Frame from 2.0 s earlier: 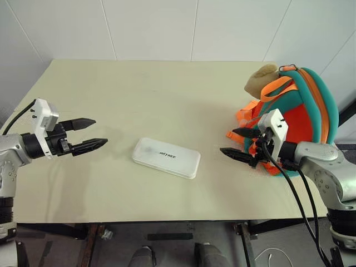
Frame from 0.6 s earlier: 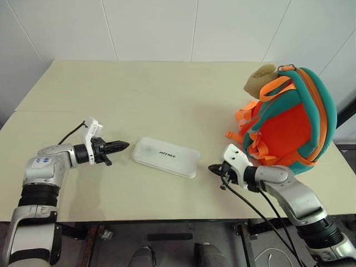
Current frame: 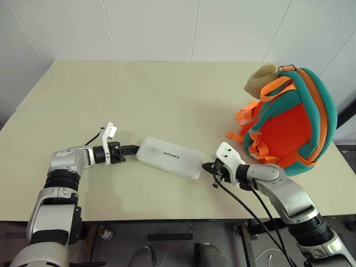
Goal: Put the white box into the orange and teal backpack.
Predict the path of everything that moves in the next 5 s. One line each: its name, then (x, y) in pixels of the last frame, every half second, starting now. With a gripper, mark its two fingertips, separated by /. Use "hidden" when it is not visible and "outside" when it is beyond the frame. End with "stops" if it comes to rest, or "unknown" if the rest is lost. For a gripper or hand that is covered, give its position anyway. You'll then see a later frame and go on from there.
white box: (170, 159) (170, 165) (175, 175) (176, 176) (176, 176) (176, 176) (176, 176) (176, 176) (176, 176) (176, 174) (171, 160)
left gripper: (140, 147)/(140, 149) (136, 158)/(136, 160) (139, 174)/(139, 176) (140, 170)/(141, 171) (132, 152)/(136, 151) (126, 160)/(133, 154) (136, 173)/(140, 161) (144, 175)/(151, 164) (151, 176)/(159, 167) (151, 172)/(159, 167) (146, 159)/(152, 155)
right gripper: (203, 165)/(202, 166) (205, 167)/(204, 169) (211, 172)/(211, 174) (215, 175)/(214, 176) (228, 160)/(224, 174) (228, 157)/(220, 177) (224, 155)/(215, 176) (221, 155)/(212, 175) (220, 155)/(212, 176) (226, 150)/(215, 169) (254, 137)/(234, 148)

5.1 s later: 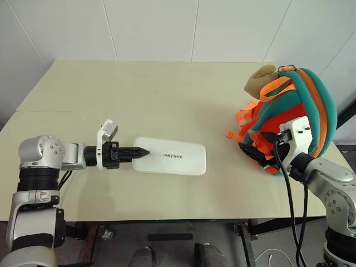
white box: (169, 156) (173, 145) (155, 121) (125, 95) (112, 87) (113, 89) (107, 89) (122, 104) (147, 116) hidden hidden
orange and teal backpack: (289, 121) (289, 121) (283, 117) (240, 116) (208, 122) (202, 133) (205, 133) (207, 133) (208, 132) (207, 132) (205, 133)
tan plush zipper charm: (263, 82) (263, 82) (257, 75) (202, 90) (164, 114) (165, 134) (172, 137) (172, 136) (170, 135) (167, 133) (165, 135)
left gripper: (145, 156)/(150, 152) (146, 147)/(151, 142) (131, 130)/(135, 123) (105, 108)/(107, 99) (92, 102)/(94, 92) (88, 106)/(90, 97) (74, 106)/(79, 102) (87, 109)/(96, 113) (123, 105)/(130, 119) (168, 117)/(172, 128) (152, 112)/(158, 134)
right gripper: (260, 133)/(238, 143) (260, 109)/(240, 112) (253, 94)/(240, 95) (207, 103)/(196, 104) (183, 127)/(172, 131) (192, 152)/(183, 158) (198, 153)/(191, 159) (199, 152)/(191, 158) (198, 152)/(190, 158) (195, 151)/(187, 158) (193, 152)/(185, 158)

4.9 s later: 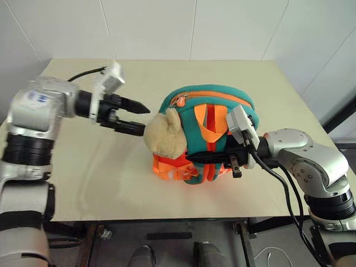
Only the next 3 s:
orange and teal backpack: (205, 133) (205, 133) (205, 134) (201, 134) (200, 137) stops
tan plush zipper charm: (165, 135) (166, 135) (168, 136) (152, 128) (137, 124) (135, 134) (132, 145)
left gripper: (150, 112)/(157, 132) (157, 115)/(163, 140) (169, 121)/(174, 132) (151, 112)/(156, 121) (136, 110)/(140, 118) (133, 122)/(138, 130) (131, 133)/(136, 142)
right gripper: (193, 152)/(185, 158) (192, 153)/(184, 159) (192, 152)/(184, 159) (193, 155)/(185, 161) (197, 157)/(189, 165) (203, 156)/(195, 169) (209, 155)/(201, 172)

